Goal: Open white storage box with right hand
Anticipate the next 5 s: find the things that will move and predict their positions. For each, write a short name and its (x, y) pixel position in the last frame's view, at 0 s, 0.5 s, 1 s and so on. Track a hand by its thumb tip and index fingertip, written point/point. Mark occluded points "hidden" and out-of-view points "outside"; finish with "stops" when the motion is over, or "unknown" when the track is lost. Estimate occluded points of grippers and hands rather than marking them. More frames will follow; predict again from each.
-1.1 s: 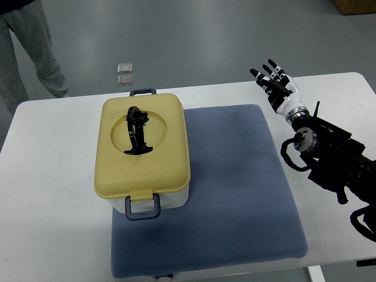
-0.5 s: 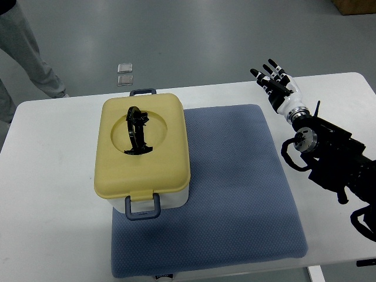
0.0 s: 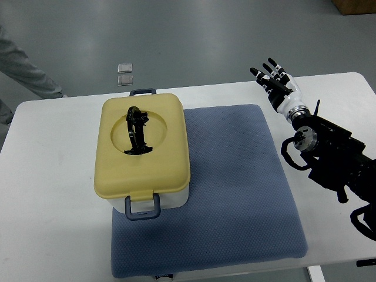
white and black robot hand: (251, 69)/(269, 59) (249, 71)/(267, 60) (247, 72)/(266, 61) (236, 72)/(245, 54) (209, 70)/(194, 36) (183, 68)/(143, 18) (173, 91)/(131, 60) (162, 114)/(119, 102) (153, 132)/(111, 135) (149, 128)/(118, 131) (147, 123)/(126, 124)

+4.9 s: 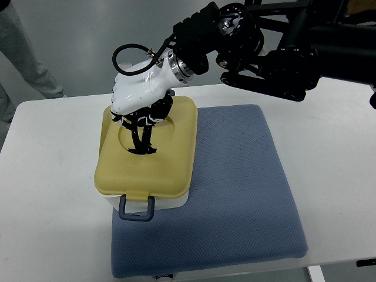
yellow lid with black handle: (147, 147) (159, 128) (195, 88) (255, 81) (264, 109) (236, 129) (236, 140) (234, 143) stops
white and black robot hand: (147, 123)/(125, 125) (161, 102)/(142, 103) (202, 62)/(186, 59) (262, 61)/(249, 55) (271, 89)/(258, 84) (243, 107)/(229, 102) (241, 120)/(227, 115) (241, 128)/(214, 120) (241, 126)/(205, 107) (240, 97)/(218, 61) (247, 60)/(255, 17)

